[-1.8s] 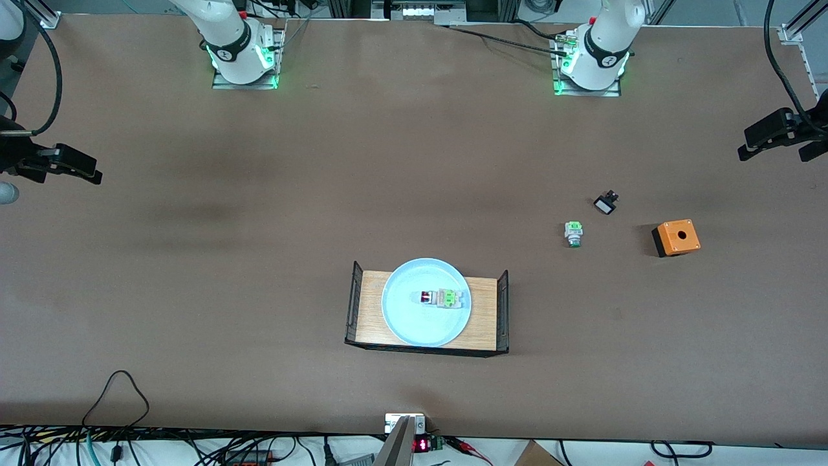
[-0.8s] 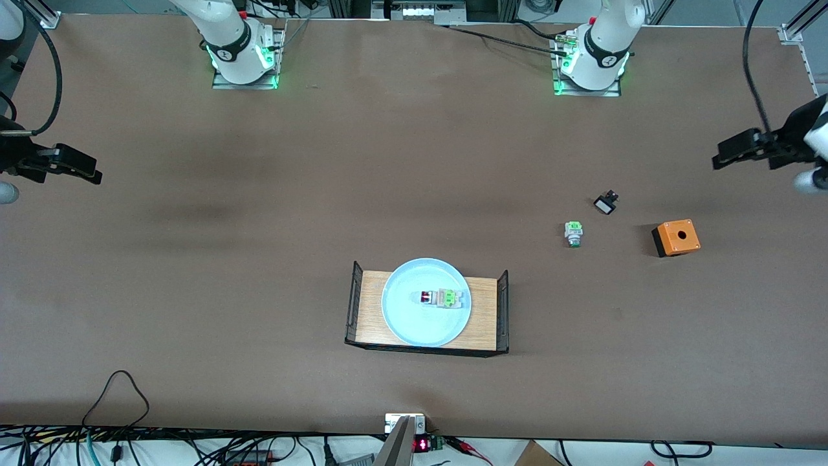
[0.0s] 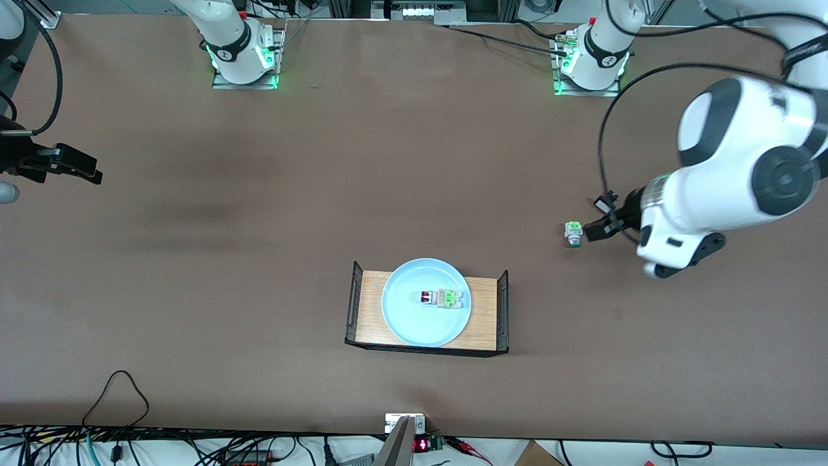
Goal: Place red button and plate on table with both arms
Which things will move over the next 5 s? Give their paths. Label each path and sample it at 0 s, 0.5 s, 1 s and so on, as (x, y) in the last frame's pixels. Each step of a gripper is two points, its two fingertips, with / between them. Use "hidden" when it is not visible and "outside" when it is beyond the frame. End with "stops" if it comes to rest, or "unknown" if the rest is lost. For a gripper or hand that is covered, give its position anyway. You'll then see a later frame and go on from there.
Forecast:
red push button with white-green body: (442, 298) (442, 298) (442, 298) (442, 298) (442, 298) (442, 298) (438, 300) (439, 300) (447, 297) (461, 288) (510, 286)
robot's left gripper: (589, 228)/(627, 208) (547, 272)/(570, 235) (499, 296)/(509, 254) (461, 310)/(468, 271) (445, 318)/(455, 281) (445, 322)/(454, 286) (444, 323)/(452, 290) (444, 315)/(447, 301) (452, 317)/(455, 302) (474, 304)/(478, 289) (521, 304)/(530, 289)

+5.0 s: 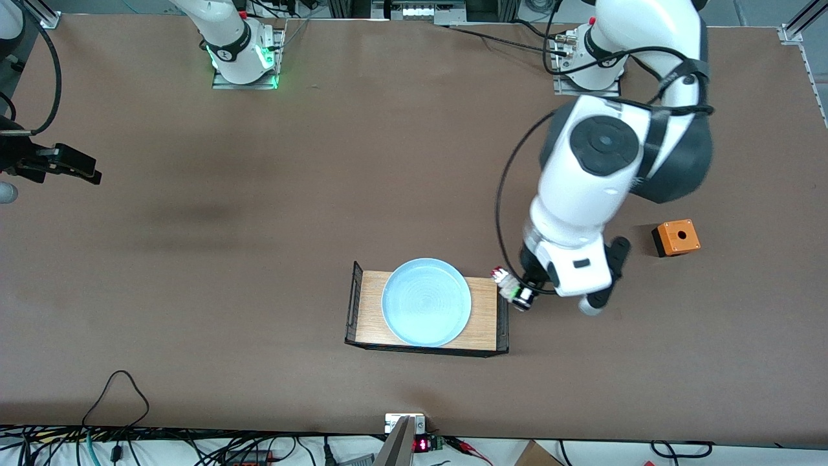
red push button with white-green body: (510, 286) (573, 281) (608, 276) (634, 274) (635, 279) (628, 281) stops
robot's left gripper: (521, 304)/(529, 289) (578, 301)/(590, 291) (609, 291)/(624, 286) (632, 289)/(646, 287) (631, 292)/(644, 290) (622, 294)/(635, 291) (621, 295)/(634, 292) (619, 295)/(637, 292) (619, 299)/(652, 295) (637, 288)/(675, 288) (683, 247)/(730, 248)
robot's right gripper: (45, 178)/(97, 180) (53, 181)/(104, 182) (71, 190)/(122, 189) (100, 177)/(146, 184) (185, 159)/(227, 173) (286, 162)/(325, 182) (347, 201)/(376, 227) (378, 232)/(402, 259) (382, 248)/(405, 274) (385, 250)/(406, 277) (386, 255)/(406, 281)

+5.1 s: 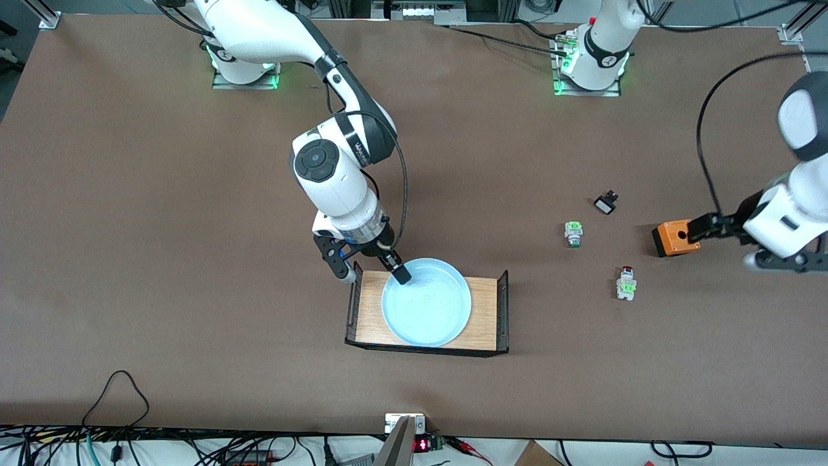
light blue plate: (426, 302) (426, 302) (424, 300) (426, 300) (411, 278) (355, 258) (294, 253) (239, 242) (226, 225) (228, 213) (233, 211)
robot's left gripper: (690, 240)/(738, 241) (720, 194)/(773, 196) (738, 176)/(796, 178) (745, 175)/(802, 176) (745, 175)/(801, 177) (733, 162)/(790, 165) (722, 158)/(778, 162) stops
robot's right gripper: (387, 256)/(405, 281) (391, 262)/(402, 277) (396, 269)/(398, 272) (401, 268)/(401, 269) (390, 245)/(390, 246) (321, 225)/(322, 226) (260, 236)/(260, 236) (198, 233)/(199, 233) (180, 219)/(181, 219) (190, 212)/(191, 212) (194, 212)/(198, 211)

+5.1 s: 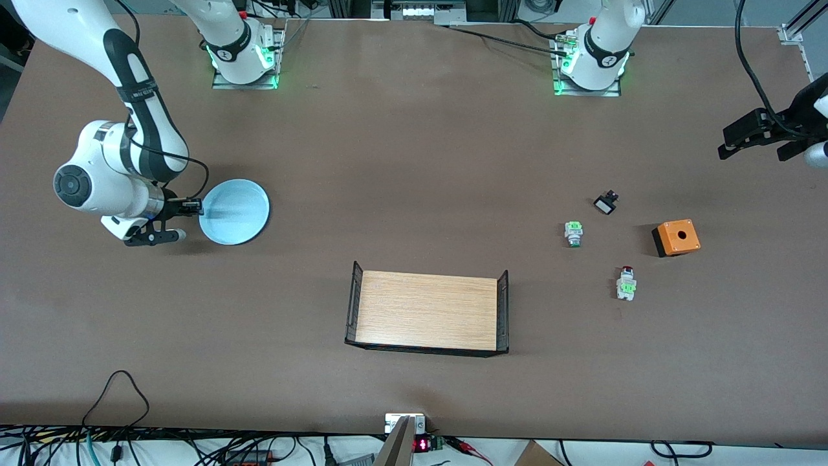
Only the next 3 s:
robot's right gripper: (189, 213)/(200, 212) (179, 213)/(214, 211) (159, 202)/(199, 201) (82, 194)/(131, 195) (34, 184)/(84, 191) (39, 171)/(89, 176) (36, 169)/(87, 173)

